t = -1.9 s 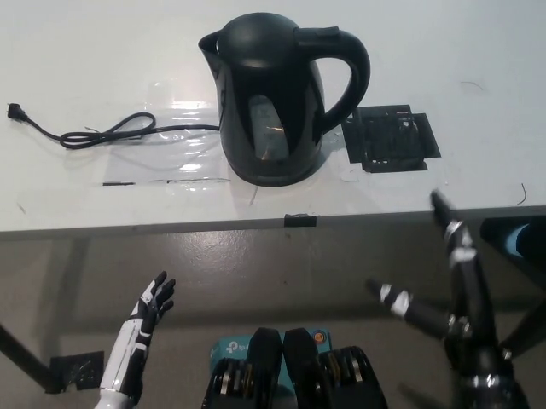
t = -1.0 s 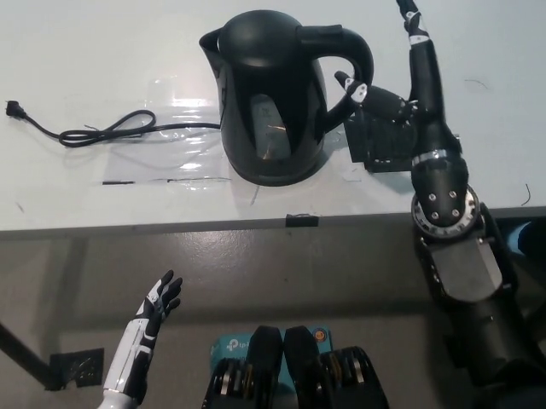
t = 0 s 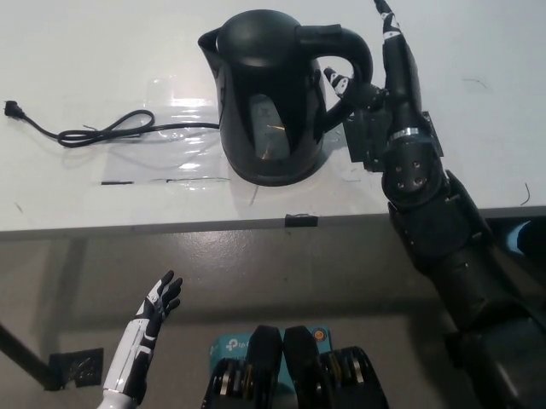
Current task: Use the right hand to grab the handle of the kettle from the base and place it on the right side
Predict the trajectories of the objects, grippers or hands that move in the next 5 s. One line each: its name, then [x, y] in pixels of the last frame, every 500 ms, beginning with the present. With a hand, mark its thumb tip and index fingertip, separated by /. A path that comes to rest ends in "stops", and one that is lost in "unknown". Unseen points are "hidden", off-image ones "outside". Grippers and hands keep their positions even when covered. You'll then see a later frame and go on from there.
black electric kettle: [278, 97] [278, 97] [276, 93] [284, 72] [356, 17] [414, 23] [431, 60] [425, 81] [402, 94] [404, 128] [397, 149]
left robot hand: [178, 289]/[171, 272] [178, 289]/[171, 272] [176, 285]/[169, 267] [175, 284]/[167, 265] [174, 283]/[166, 265] [172, 287]/[164, 269] [170, 293]/[162, 276] [166, 297]/[157, 279] [159, 304]/[150, 286] [154, 305]/[144, 286] [154, 303]/[144, 285]
right robot hand: [327, 70]/[375, 0] [332, 54]/[373, 0] [330, 50]/[350, 9] [340, 35]/[355, 3] [426, 6]/[447, 0] [486, 9]/[505, 0] [497, 44]/[514, 16] [482, 56]/[531, 11] [450, 62]/[510, 2] [437, 66]/[503, 0] [443, 90]/[487, 16]

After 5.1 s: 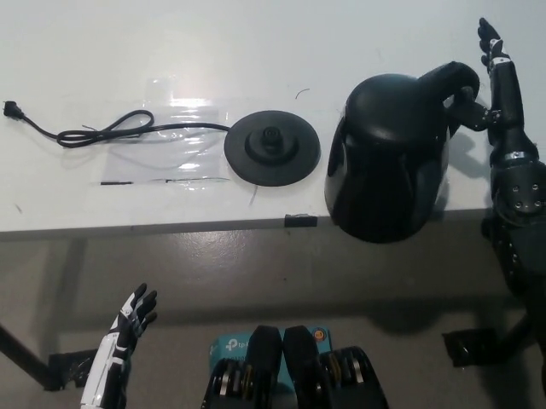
black electric kettle: [394, 152] [396, 122] [389, 91] [383, 110] [390, 112] [398, 113] stops
left robot hand: [154, 302]/[144, 285] [154, 302]/[144, 284] [156, 297]/[146, 279] [157, 292]/[148, 274] [157, 288]/[148, 271] [157, 286]/[148, 268] [158, 284]/[148, 266] [157, 283]/[148, 265] [156, 278]/[148, 261] [158, 274]/[150, 256] [163, 278]/[155, 260]
right robot hand: [444, 96]/[483, 20] [417, 49]/[473, 0] [409, 19]/[470, 0] [420, 49]/[463, 12] [427, 92]/[458, 58] [440, 109]/[469, 77] [448, 91]/[488, 32] [469, 111]/[526, 24] [416, 232]/[477, 133] [361, 313]/[412, 219] [355, 329]/[399, 241]

